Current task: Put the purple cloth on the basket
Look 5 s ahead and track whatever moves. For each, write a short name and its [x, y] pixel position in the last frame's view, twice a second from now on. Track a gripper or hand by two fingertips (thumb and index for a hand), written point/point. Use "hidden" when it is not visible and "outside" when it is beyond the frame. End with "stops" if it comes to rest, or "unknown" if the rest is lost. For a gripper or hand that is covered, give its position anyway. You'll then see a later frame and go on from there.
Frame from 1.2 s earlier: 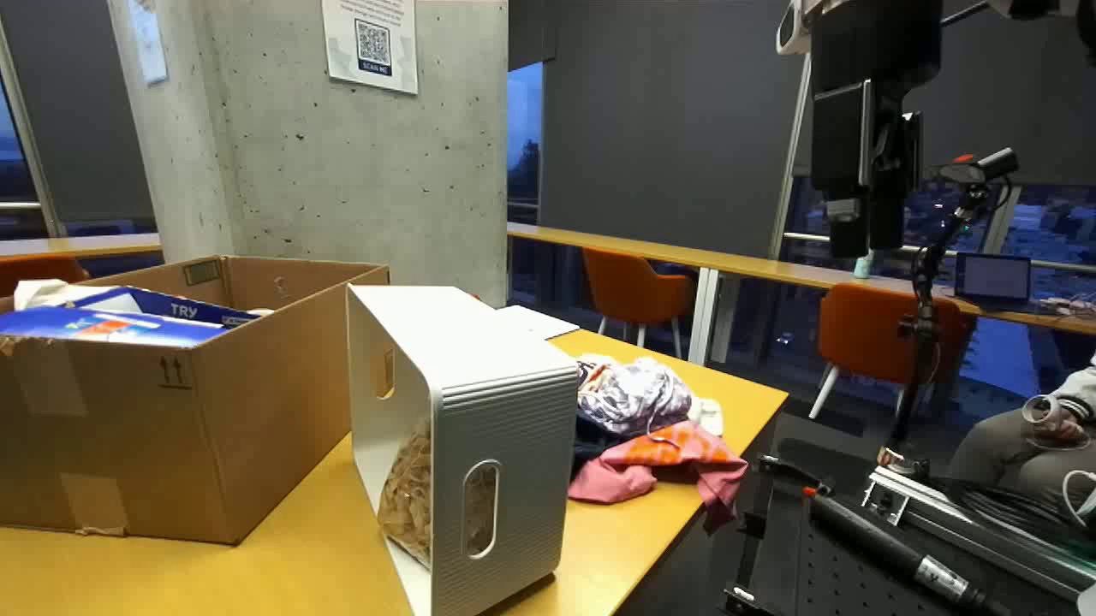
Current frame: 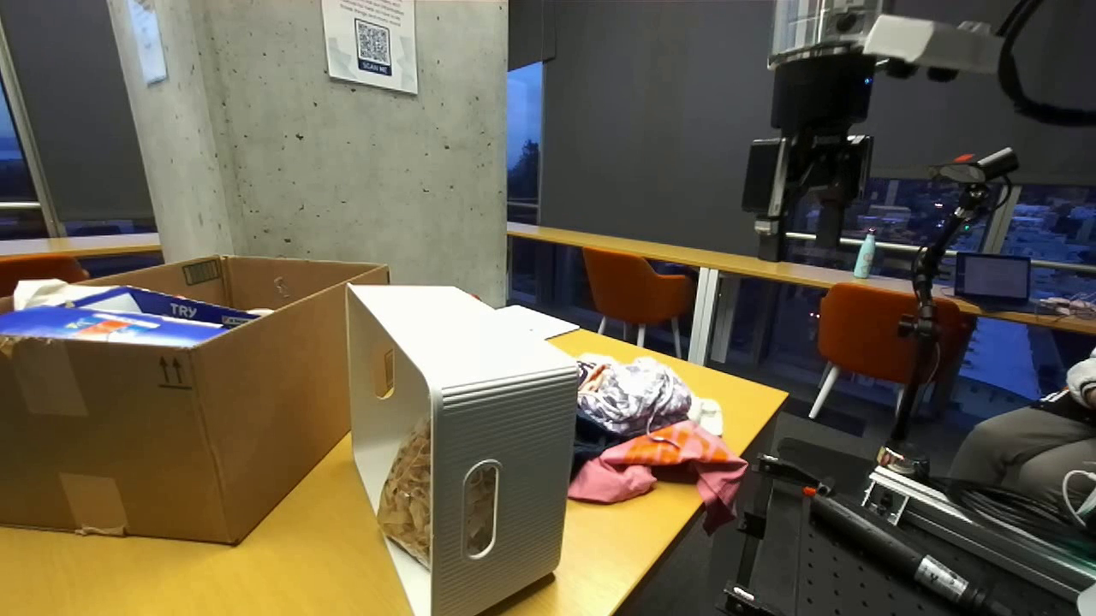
purple checkered cloth: [632, 397] [632, 397] [632, 397] [632, 397] [632, 397] [632, 397] [632, 397] [631, 398] [630, 399] [626, 390] [567, 351]
seated person's hand: outside [1067, 404]/[1057, 416] [1060, 412]/[1048, 423] [1062, 409]/[1049, 420] [1077, 390]/[1065, 403] [1079, 390]/[1067, 403] [1081, 402]/[1069, 412] [1082, 405]/[1070, 417] [1079, 397]/[1067, 409] [1076, 382]/[1063, 393] outside
gripper: [827, 246]/[773, 261] [756, 290]/[695, 298] [759, 325]/[701, 329] [723, 345]/[671, 348] [705, 351]/[654, 353] [682, 330]/[634, 324] [668, 360]/[619, 351] [651, 390]/[603, 383] [632, 405]/[608, 401] [594, 350]/[592, 349] [525, 284]/[523, 283]

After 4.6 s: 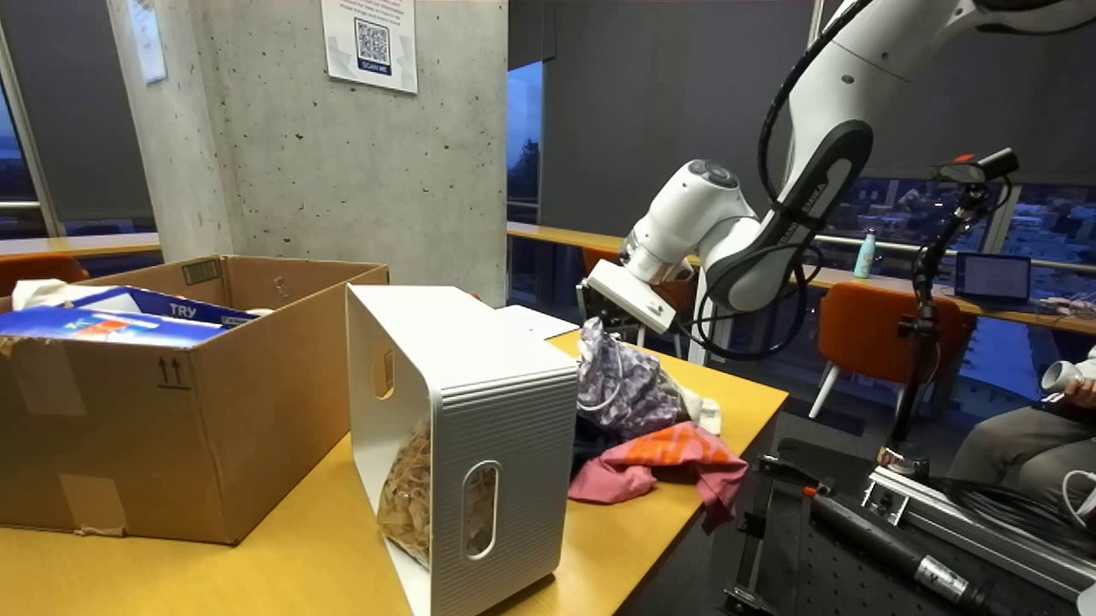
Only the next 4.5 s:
purple checkered cloth: [623, 385] [553, 342] [472, 256] [388, 196] [351, 199] [356, 254] [365, 294] [356, 365] [348, 421] [348, 421]
gripper: [583, 334]/[581, 333] [509, 273]/[507, 272] [444, 169]/[442, 167] [371, 54]/[367, 51] [308, 42]/[303, 39] [336, 156]/[331, 155] [388, 231]/[378, 231] [451, 220]/[403, 225] [536, 215]/[482, 235] [581, 260]/[535, 278]

